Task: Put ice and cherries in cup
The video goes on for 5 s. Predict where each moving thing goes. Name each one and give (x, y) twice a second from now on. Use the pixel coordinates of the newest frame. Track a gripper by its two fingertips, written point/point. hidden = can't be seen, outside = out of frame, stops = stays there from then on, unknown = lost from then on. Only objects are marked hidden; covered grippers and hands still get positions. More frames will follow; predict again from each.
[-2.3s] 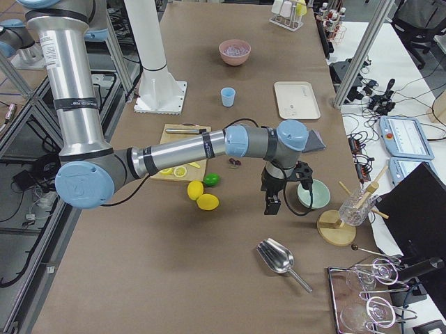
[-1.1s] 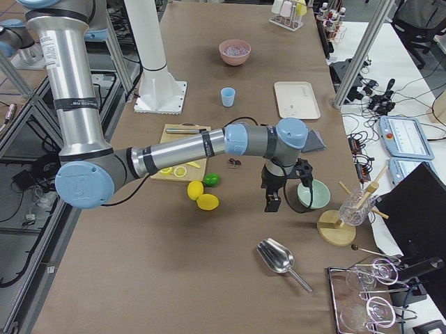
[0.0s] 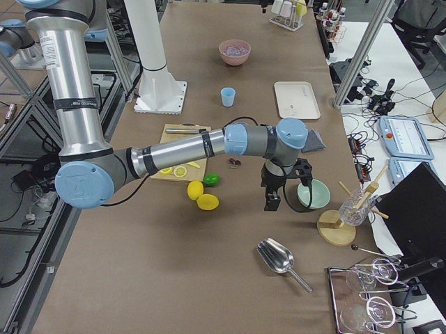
robot's left gripper: (261, 10)/(262, 15) (254, 33)/(257, 38) (240, 42)/(243, 48) (233, 46)/(235, 53) (228, 48)/(230, 55) (225, 50)/(229, 57) (225, 53)/(229, 60) (222, 56)/(227, 62) stops

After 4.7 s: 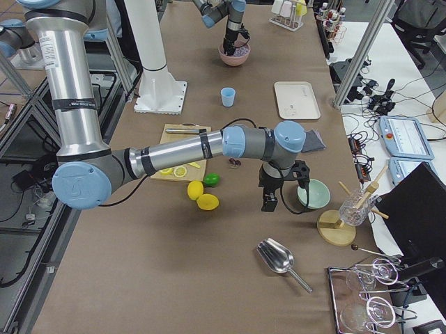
clear ice cube: (229, 54) (236, 49) (243, 44) (249, 41) (251, 44) (253, 47) (256, 47) (260, 48) hidden hidden hidden
robot's left gripper: (224, 59)/(226, 62) (228, 55)/(231, 58) (237, 48)/(240, 50) (244, 44)/(247, 45) (246, 47)/(249, 48) (246, 52)/(248, 53) (242, 57)/(244, 59) (253, 53)/(256, 54) (280, 20)/(285, 20) outside (280, 12)/(285, 11)
robot's right gripper: (261, 188)/(264, 210) (261, 187)/(264, 210) (261, 186)/(264, 209) (261, 184)/(265, 207) (262, 181)/(265, 204) (261, 180)/(265, 202) (260, 181)/(263, 204) (259, 182)/(262, 204) (259, 180)/(263, 203) stops

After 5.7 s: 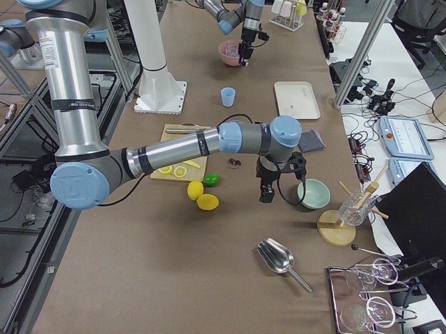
clear ice cube: (245, 64) (236, 74) (228, 83) (224, 88) hidden hidden hidden hidden hidden hidden hidden
robot's left gripper: (239, 66)/(242, 68) (226, 81)/(229, 83) (221, 90)/(224, 92) (220, 91)/(223, 93) (220, 87)/(226, 91) (241, 72)/(247, 75) (258, 45)/(264, 48) (254, 32)/(257, 36) (234, 44)/(235, 51) (229, 45)/(229, 51) (233, 43)/(233, 50)

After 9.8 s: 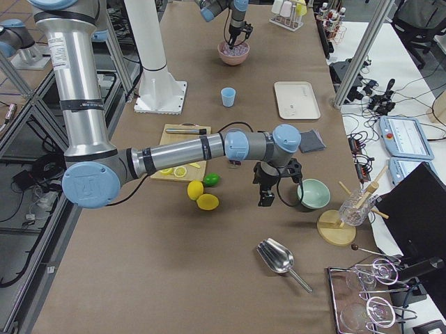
robot's left gripper: (230, 51)/(230, 51) (230, 48)/(228, 50) (234, 43)/(228, 48) (237, 45)/(227, 47) (238, 45)/(226, 48) (237, 46)/(225, 48) (236, 46)/(224, 48) (235, 48)/(223, 50) (233, 49)/(224, 50) stops

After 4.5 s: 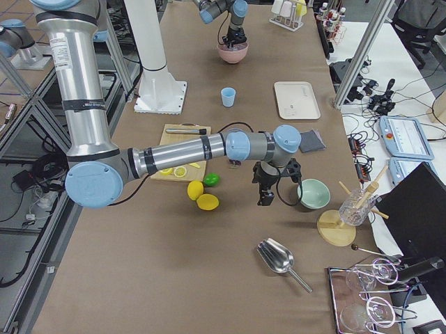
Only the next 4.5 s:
clear ice cube: (230, 47) (231, 46) (233, 48) (235, 51) (234, 61) (231, 72) (230, 78) (228, 84) (227, 88) hidden
robot's left gripper: (230, 49)/(227, 49) (231, 48)/(228, 48) (234, 44)/(231, 45) (236, 47)/(234, 49) (235, 65)/(235, 67) (229, 74)/(230, 75) (223, 82)/(224, 84) (224, 87)/(225, 88) (227, 90)/(228, 91) (226, 89)/(230, 92)

